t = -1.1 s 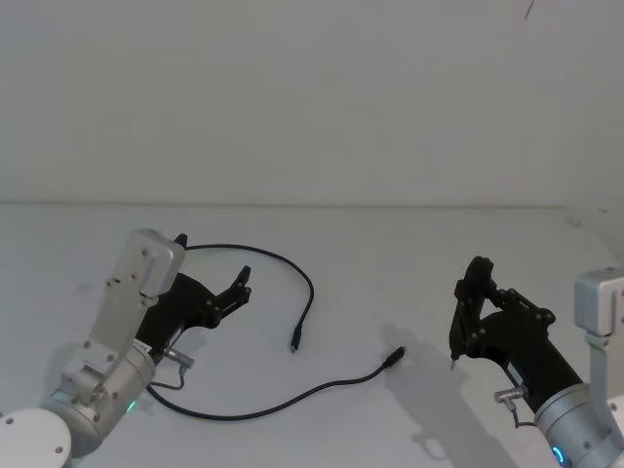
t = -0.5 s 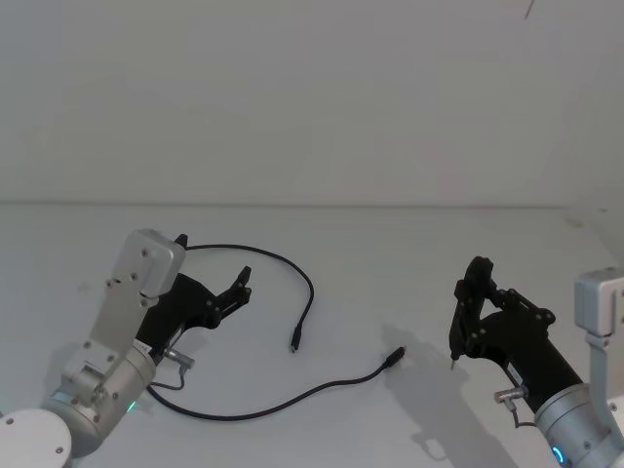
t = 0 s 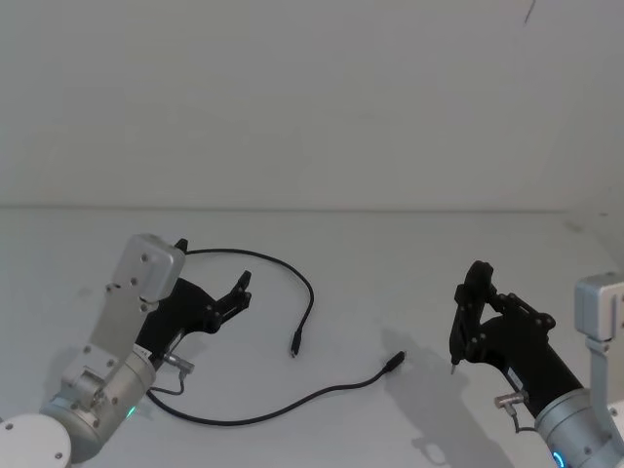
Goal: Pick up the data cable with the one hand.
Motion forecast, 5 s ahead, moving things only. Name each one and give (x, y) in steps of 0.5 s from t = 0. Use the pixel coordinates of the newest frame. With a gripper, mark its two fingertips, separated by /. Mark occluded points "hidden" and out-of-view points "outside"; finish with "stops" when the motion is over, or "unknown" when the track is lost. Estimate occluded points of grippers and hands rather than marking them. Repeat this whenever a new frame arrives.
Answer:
black data cable: (237, 338) (237, 338) (237, 338) (237, 338) (237, 338) (237, 338) (237, 338) (237, 338) (237, 338) (237, 336) (241, 325)
black test pen: (468, 311) (468, 311) (468, 311) (468, 311) (468, 311) (468, 311) (468, 311) (468, 311) (468, 311) (470, 300) (473, 250)
robot's left gripper: (187, 238)/(249, 272) (198, 245)/(257, 281) (221, 271)/(273, 315) (256, 313)/(298, 362) (284, 342)/(322, 391) (302, 356)/(339, 402) (312, 362)/(350, 408) (324, 373)/(348, 402) (331, 383)/(338, 391) (334, 380)/(336, 383) (341, 358)/(343, 361)
robot's right gripper: (463, 285)/(482, 280) (463, 285)/(482, 280) (463, 285)/(482, 280) (463, 285)/(482, 280) (463, 285)/(482, 280) (463, 285)/(482, 280) (463, 285)/(482, 280) (463, 285)/(482, 280) (463, 285)/(482, 280) (467, 269)/(486, 264) (471, 217)/(491, 212)

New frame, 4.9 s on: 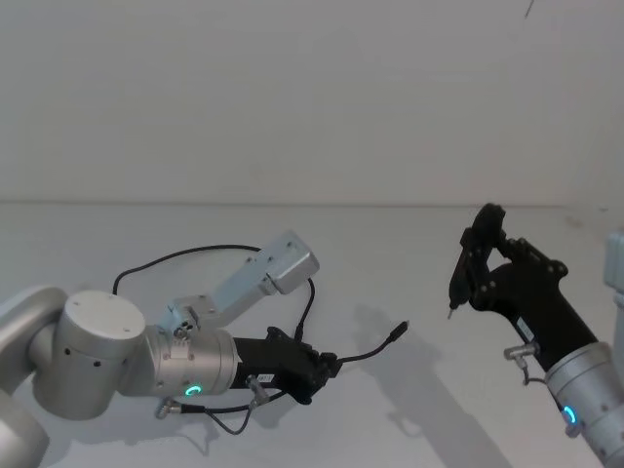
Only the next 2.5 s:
black test pen: (474, 256) (472, 223) (468, 223) (466, 230) (467, 236) (467, 238)
robot's left gripper: (340, 362)/(342, 365) (346, 345)/(348, 348) (348, 341)/(350, 344) stops
robot's right gripper: (471, 224)/(491, 219) (470, 197)/(489, 193) (467, 197)/(486, 193) (466, 200)/(485, 197) (466, 206)/(484, 203) (465, 208)/(484, 204)

